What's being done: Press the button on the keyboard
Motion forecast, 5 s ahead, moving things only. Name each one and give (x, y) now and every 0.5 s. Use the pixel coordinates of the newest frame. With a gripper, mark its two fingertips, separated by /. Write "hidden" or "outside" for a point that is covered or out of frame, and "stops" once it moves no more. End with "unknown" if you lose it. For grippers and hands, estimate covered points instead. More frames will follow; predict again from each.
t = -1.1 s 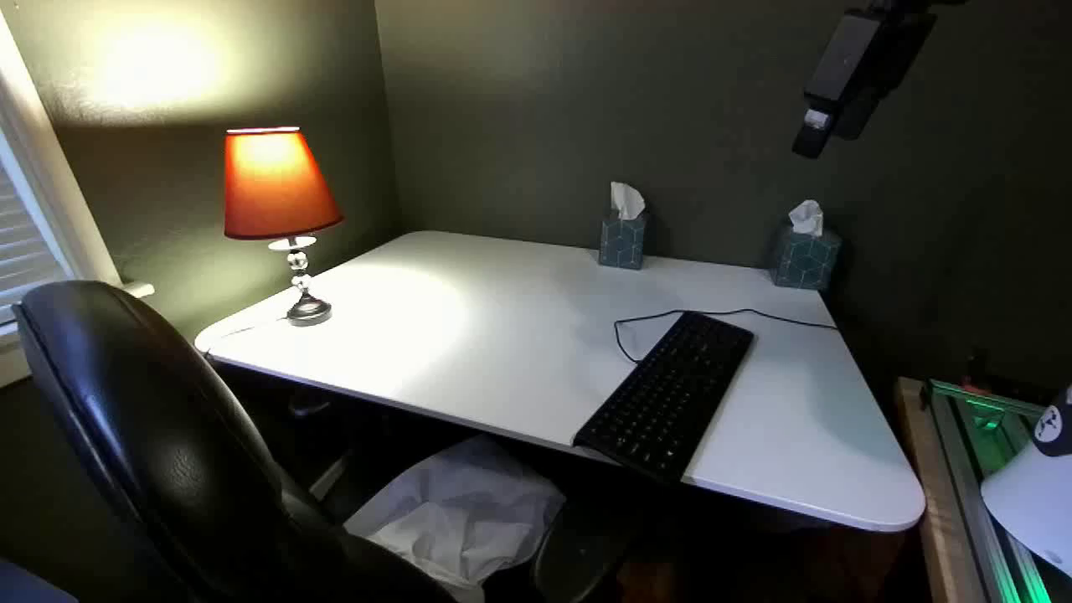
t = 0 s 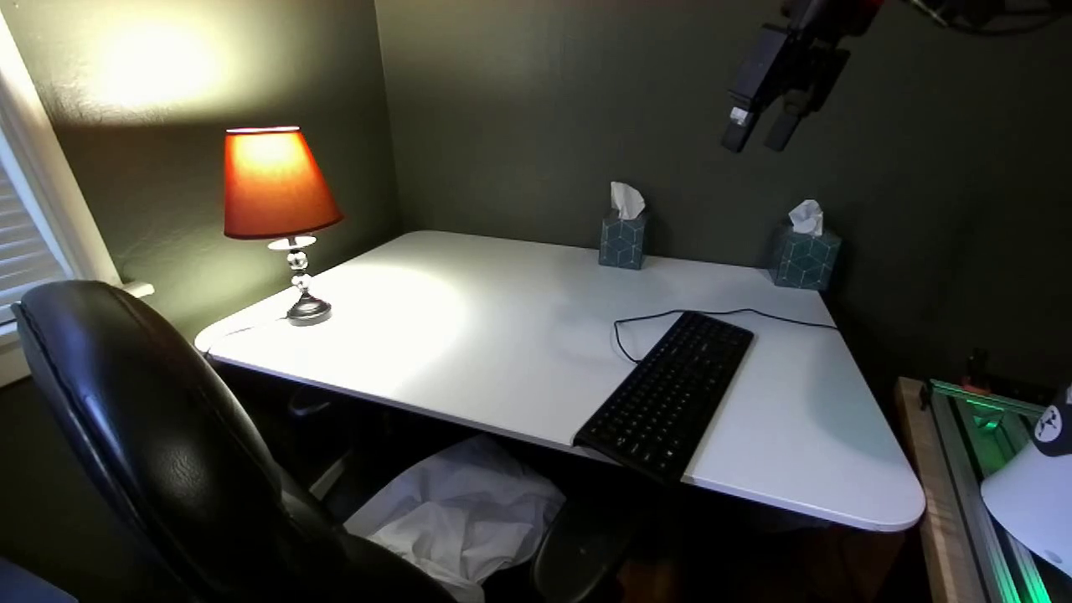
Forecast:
gripper: (768, 150)/(729, 153) (739, 195)/(703, 201) (726, 225)/(698, 238) (724, 225)/(696, 239) (711, 245)/(684, 262) (687, 276)/(667, 293) (675, 312)/(669, 317) (674, 333)/(674, 334) (670, 348)/(670, 348) (660, 355)/(660, 355) (656, 359)/(656, 359)

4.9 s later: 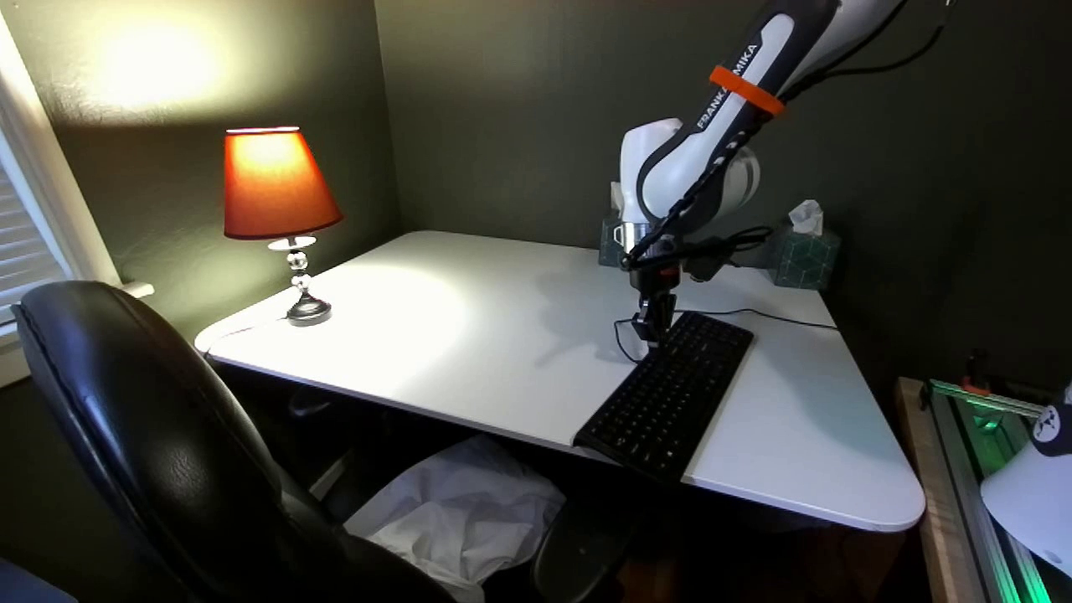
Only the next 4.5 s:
gripper: (656, 358)/(656, 358) (656, 362)/(656, 362) (655, 364)/(655, 364) (654, 365)/(653, 365) (653, 366)/(653, 366) (653, 367)/(652, 367) (652, 367)/(652, 367) (652, 367)/(652, 367) (647, 354)/(647, 355) (652, 331)/(644, 341)

